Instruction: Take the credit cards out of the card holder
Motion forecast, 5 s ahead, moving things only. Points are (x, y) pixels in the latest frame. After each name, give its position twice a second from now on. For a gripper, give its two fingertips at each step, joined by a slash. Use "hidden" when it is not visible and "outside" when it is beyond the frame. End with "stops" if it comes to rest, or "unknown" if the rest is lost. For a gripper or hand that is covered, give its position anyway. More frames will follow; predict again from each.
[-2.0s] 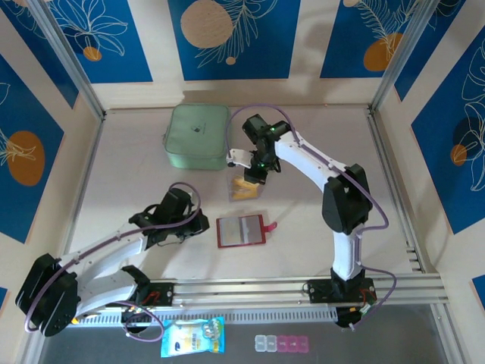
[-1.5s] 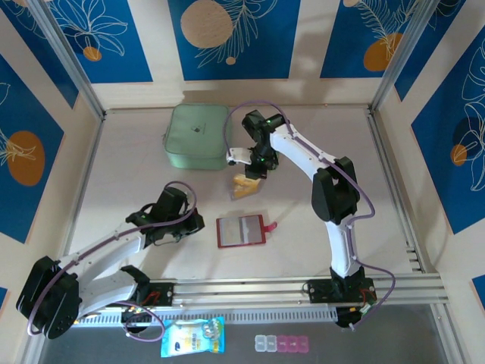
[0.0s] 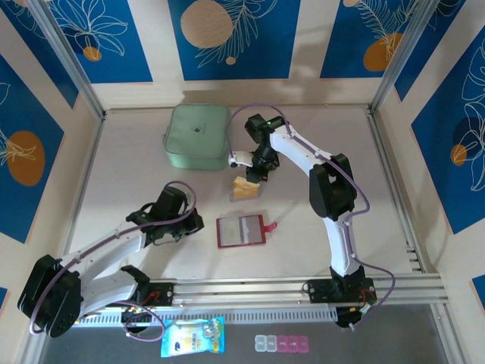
robot's left gripper: (201, 225)/(201, 225) (202, 225)/(202, 225) (203, 225)/(203, 224) (214, 226)/(214, 226) (222, 232)/(222, 232) (219, 234)/(219, 234) stops
robot's right gripper: (250, 183)/(250, 182) (249, 187)/(249, 185) (252, 179)/(253, 177) (250, 195)/(251, 194) (250, 209)/(252, 209) (248, 213)/(254, 214) (239, 220)/(245, 221) (232, 229)/(238, 230) (232, 231)/(238, 232) (236, 230)/(242, 231) (239, 231)/(244, 232)

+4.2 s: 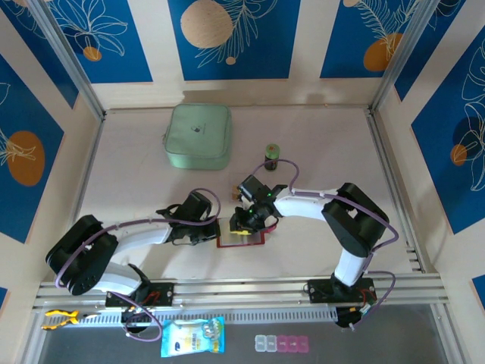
robot's left gripper: (218, 234)/(218, 234) (218, 234)/(218, 234) (219, 225)/(221, 225) (226, 229)/(230, 228) (231, 229)/(234, 228) (234, 225)/(237, 224) (244, 223)/(248, 222) (252, 224)/(260, 222) (250, 223)/(257, 221) (229, 228)/(234, 226) (222, 231)/(226, 229)
robot's right gripper: (233, 231)/(239, 232) (238, 231)/(244, 232) (239, 231)/(245, 232) (241, 230)/(245, 232) (241, 230)/(245, 231) (245, 223)/(250, 224) (257, 219)/(262, 220) (266, 218)/(270, 219) (265, 219)/(269, 221) (248, 223)/(252, 224) (240, 227)/(245, 228)

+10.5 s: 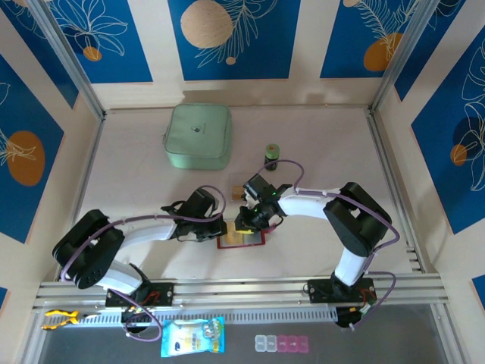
gold credit card: (234, 233) (236, 233) (236, 233) (236, 233) (236, 232) (236, 232) (236, 232) (244, 231) stops
robot's right gripper: (239, 230)/(242, 230) (240, 229)/(244, 230) (240, 226)/(244, 227) (243, 226)/(247, 227) (242, 229)/(246, 230) (241, 229)/(244, 230) (243, 228)/(244, 228) (251, 227)/(253, 227) (254, 226)/(255, 226) (252, 225)/(254, 225) (249, 228)/(252, 228)

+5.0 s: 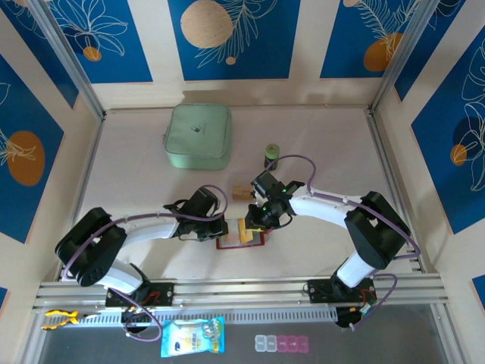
gold credit card: (246, 231) (245, 230) (248, 225) (249, 213) (249, 197) (246, 183) (245, 185) stops
robot's left gripper: (226, 232)/(226, 232) (226, 232)/(226, 232) (226, 230)/(227, 230) (223, 226)/(223, 226) (216, 229)/(217, 229) (213, 228)/(214, 227) (211, 227)/(212, 227) (211, 228)/(212, 227) (213, 228)/(214, 227) (216, 228)/(217, 227) (219, 231)/(220, 231)
robot's right gripper: (249, 228)/(252, 228) (250, 226)/(251, 227) (252, 222)/(253, 222) (255, 214)/(255, 214) (253, 194)/(253, 193) (250, 177)/(250, 177) (249, 182)/(249, 182) (250, 187)/(250, 184) (250, 189)/(250, 187) (247, 199)/(248, 197) (243, 217)/(244, 217)

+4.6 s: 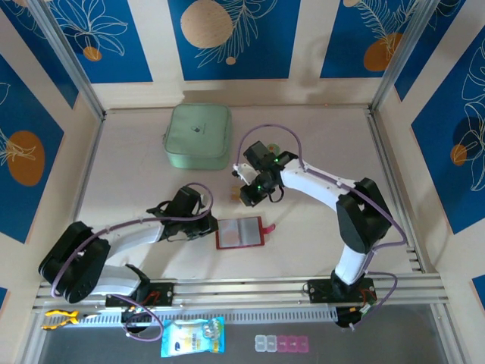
robot's left gripper: (216, 228)/(217, 228) (220, 232)/(220, 232) (218, 237)/(218, 237) (217, 235)/(217, 235) (216, 237)/(216, 237) (216, 237)/(216, 237) (216, 237)/(216, 237) (216, 237)/(216, 237) (215, 234)/(215, 234) (220, 231)/(223, 230) (225, 233)/(228, 231)
robot's right gripper: (245, 202)/(247, 200) (242, 219)/(243, 218) (240, 224)/(243, 223) (232, 224)/(238, 224) (231, 225)/(238, 226) (230, 229)/(236, 230) (232, 232)/(238, 232) (235, 231)/(242, 232) (238, 232)/(243, 233) stops

